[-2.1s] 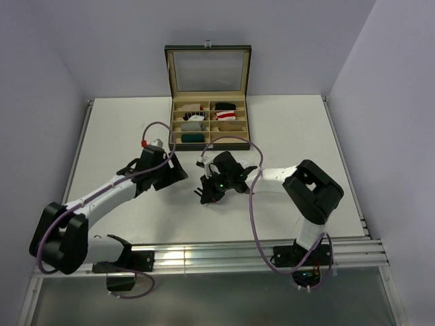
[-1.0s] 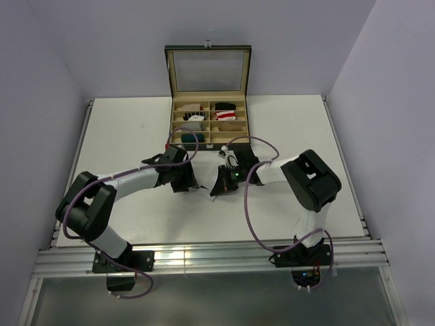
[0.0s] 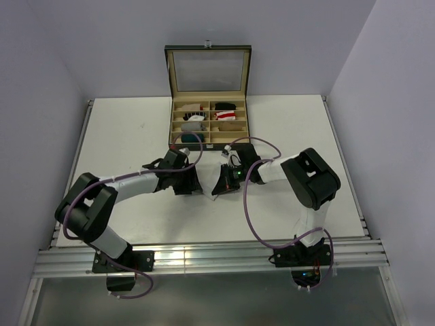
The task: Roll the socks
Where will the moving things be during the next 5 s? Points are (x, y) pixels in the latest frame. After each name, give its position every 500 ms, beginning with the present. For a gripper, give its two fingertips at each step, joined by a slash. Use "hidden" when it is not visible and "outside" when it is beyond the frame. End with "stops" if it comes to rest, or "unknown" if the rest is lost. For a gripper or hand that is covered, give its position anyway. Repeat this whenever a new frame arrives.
robot's left gripper: (192, 192)/(202, 190) (194, 189)/(204, 187) (197, 188)/(206, 187) (190, 184)/(201, 182) (193, 191)/(200, 191) (194, 190)/(202, 190) (195, 189)/(203, 188) (200, 185)/(207, 185) stops

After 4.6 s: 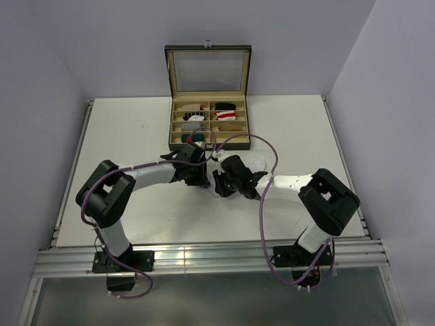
robot's left gripper: (201, 184)/(208, 184) (202, 184)/(208, 184) (203, 184)/(209, 184) (202, 184)/(209, 183) (200, 182)/(206, 182) (198, 184)/(204, 184) (198, 183)/(204, 183) (197, 183)/(203, 182) (194, 182)/(200, 181) (189, 181)/(200, 177) (198, 188)/(207, 182)
robot's right gripper: (217, 190)/(218, 189) (218, 189)/(221, 188) (213, 193)/(217, 189) (213, 194)/(217, 190) (212, 194)/(217, 190) (214, 201)/(218, 197) (208, 194)/(214, 187) (208, 193)/(213, 188) (211, 186)/(211, 186) (213, 190)/(213, 190) (215, 191)/(215, 191)

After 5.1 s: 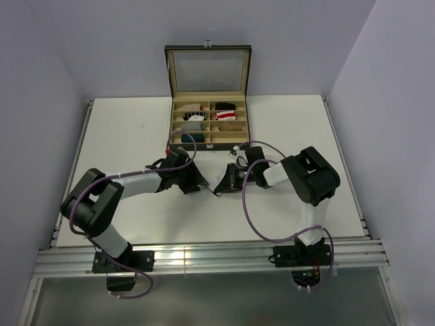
robot's left gripper: (200, 188)/(208, 183) (209, 186)/(211, 184) (209, 182)/(209, 182) (208, 182)/(209, 182) (208, 183)/(208, 183) (208, 182)/(208, 182) (202, 181)/(209, 177) (199, 179)/(209, 173) (209, 186)/(217, 181) (216, 185)/(219, 183) (217, 184)/(217, 184)
robot's right gripper: (215, 191)/(215, 191) (216, 191)/(216, 191) (213, 182)/(219, 180) (211, 193)/(217, 188) (208, 195)/(214, 189) (211, 192)/(211, 192) (215, 189)/(215, 189) (222, 192)/(222, 192) (226, 191)/(226, 191) (226, 192)/(226, 192) (231, 185)/(233, 185)

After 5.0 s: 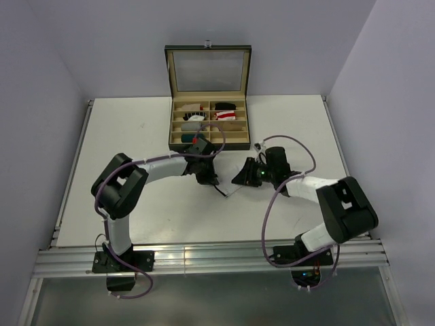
robot's left gripper: (216, 184)/(217, 183) (213, 182)/(213, 182) (213, 182)/(213, 182) (211, 182)/(212, 182) (203, 183)/(214, 180) (204, 182)/(214, 178) (211, 184)/(218, 181) (216, 182)/(220, 181) (216, 181)/(220, 180) (216, 181)/(220, 180) (213, 179)/(219, 178)
robot's right gripper: (232, 181)/(235, 181) (215, 191)/(222, 187) (212, 194)/(219, 189) (216, 191)/(216, 191) (222, 188)/(222, 188) (224, 188)/(224, 188) (224, 188)/(224, 188) (225, 185)/(227, 186) (221, 186)/(227, 184) (219, 188)/(224, 185) (221, 185)/(221, 185)

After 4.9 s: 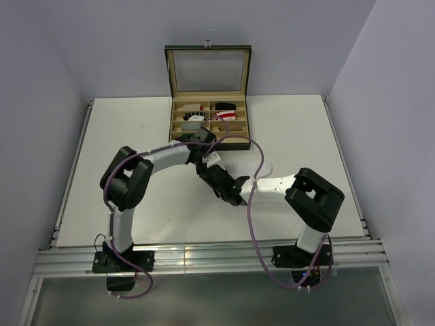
robot's left gripper: (214, 180)/(219, 179) (192, 181)/(207, 174) (200, 180)/(214, 174) (209, 187)/(218, 183) (216, 186)/(218, 185) (215, 184)/(218, 184) (214, 184)/(216, 183) (194, 186)/(203, 182) (194, 185)/(206, 179) (203, 192)/(211, 189) (208, 188)/(215, 186)
robot's right gripper: (221, 185)/(221, 185) (216, 185)/(216, 185) (218, 191)/(218, 191) (220, 191)/(220, 191) (222, 187)/(225, 187) (218, 192)/(224, 189) (218, 193)/(219, 192) (214, 193)/(214, 193) (217, 194)/(217, 194) (217, 195)/(217, 195) (218, 189)/(221, 189)

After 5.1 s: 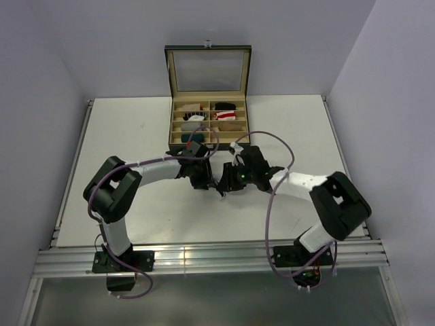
robot's left gripper: (208, 188)/(215, 186) (208, 188)/(215, 186) (202, 183)/(209, 181) (191, 181)/(202, 176) (193, 189)/(203, 184) (200, 183)/(209, 179) (205, 185)/(205, 185) (206, 184)/(206, 184) (206, 185)/(206, 185) (206, 184)/(206, 184) (185, 178)/(198, 173)
robot's right gripper: (217, 189)/(221, 188) (214, 196)/(220, 192) (213, 190)/(213, 190) (209, 191)/(209, 191) (212, 192)/(212, 192) (212, 192)/(212, 192) (214, 190)/(214, 190) (212, 184)/(219, 182) (209, 196)/(216, 190) (213, 194)/(213, 194) (214, 190)/(215, 189)

